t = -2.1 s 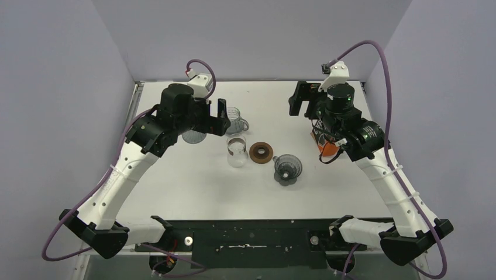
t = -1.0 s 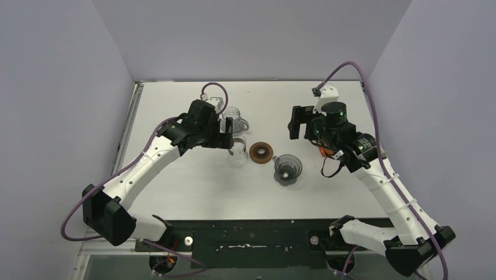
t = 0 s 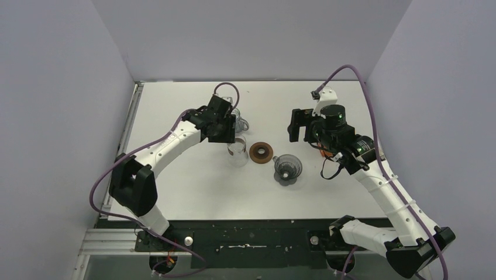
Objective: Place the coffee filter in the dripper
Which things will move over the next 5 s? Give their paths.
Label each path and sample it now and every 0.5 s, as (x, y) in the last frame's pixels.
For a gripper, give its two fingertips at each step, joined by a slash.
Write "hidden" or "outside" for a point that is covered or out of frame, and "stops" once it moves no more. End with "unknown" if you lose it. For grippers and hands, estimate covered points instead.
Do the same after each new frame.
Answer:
clear glass carafe: (237, 151) (237, 151) (238, 151) (242, 160) (246, 172) (249, 176) (252, 178) stops
robot's left gripper: (223, 141)/(233, 141) (227, 139)/(231, 140) (228, 140)/(229, 140) (228, 146)/(230, 146) (234, 160)/(236, 160) (241, 164)/(242, 164) (244, 166)/(245, 167) (244, 168)/(246, 168) (245, 169)/(248, 169) (242, 167)/(251, 169) (239, 160)/(255, 164)
robot's right gripper: (288, 129)/(315, 125) (288, 131)/(315, 127) (288, 132)/(315, 128) (291, 138)/(317, 136) (293, 151)/(318, 152) (299, 160)/(318, 164) (295, 166)/(310, 170) (295, 166)/(306, 170) (296, 167)/(305, 170) (298, 168)/(301, 170) (298, 168)/(300, 168)

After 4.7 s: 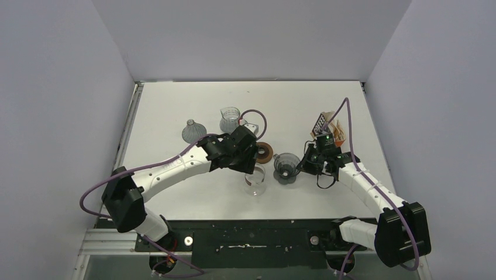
smoky transparent coffee dripper: (287, 168) (288, 160) (289, 144) (274, 150) (259, 160) (254, 166) stops
robot's left gripper: (240, 166)/(252, 169) (238, 153)/(255, 158) (212, 135)/(234, 137) (197, 133)/(222, 135) (194, 133)/(219, 135) stops
robot's right gripper: (298, 168)/(300, 169) (299, 167)/(301, 168) (301, 143)/(303, 144) (283, 144)/(285, 145) (271, 155)/(273, 155) (264, 161)/(266, 160) (266, 162)/(269, 161) (266, 162)/(269, 162) (264, 163)/(271, 162) (263, 147)/(275, 147) (297, 125)/(310, 126)

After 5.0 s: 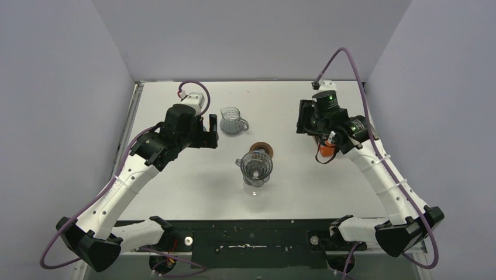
robot's right gripper: (298, 125)/(312, 125) (331, 127)/(341, 129) (333, 129)/(340, 131) (334, 128)/(340, 130) (337, 129)/(342, 131) (338, 129)/(343, 131) (339, 132)/(341, 133) (339, 131)/(340, 131) (338, 128)/(342, 130) (337, 123)/(343, 126) (336, 123)/(342, 126)

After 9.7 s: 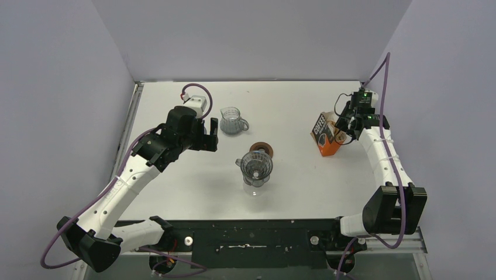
robot's right gripper: (340, 126)/(345, 129) (339, 129)/(345, 132) (338, 127)/(344, 130) (337, 125)/(343, 128) (337, 124)/(343, 127) (336, 127)/(342, 130) (337, 130)/(343, 133) (338, 132)/(341, 134) (339, 132)/(341, 133) (340, 126)/(342, 126) (342, 114)/(344, 115)

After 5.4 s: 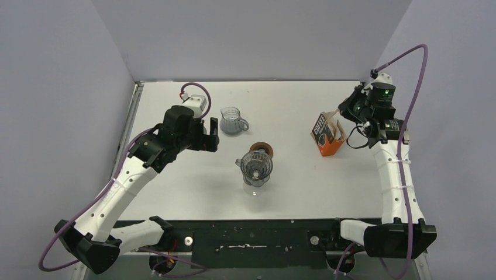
brown paper coffee filter: (332, 116) (317, 92) (275, 88) (251, 97) (239, 107) (234, 114) (230, 119) (232, 127) (238, 140) (243, 153) (244, 156)
robot's left gripper: (193, 136)/(218, 140) (207, 130)/(230, 134) (224, 126)/(240, 130) (237, 124)/(242, 130) (239, 123)/(235, 134) (238, 128)/(234, 136) (237, 132)/(236, 133) (240, 135)/(239, 136) (242, 151)/(242, 152) (243, 165)/(243, 166) (243, 167)/(243, 168)
robot's right gripper: (340, 106)/(342, 107) (322, 89)/(323, 89) (285, 87)/(286, 87) (263, 99)/(263, 98) (255, 116)/(254, 114) (261, 122)/(261, 120) (261, 122)/(261, 120) (262, 127)/(263, 114) (263, 125)/(270, 109) (253, 132)/(257, 122) (242, 142)/(244, 135)

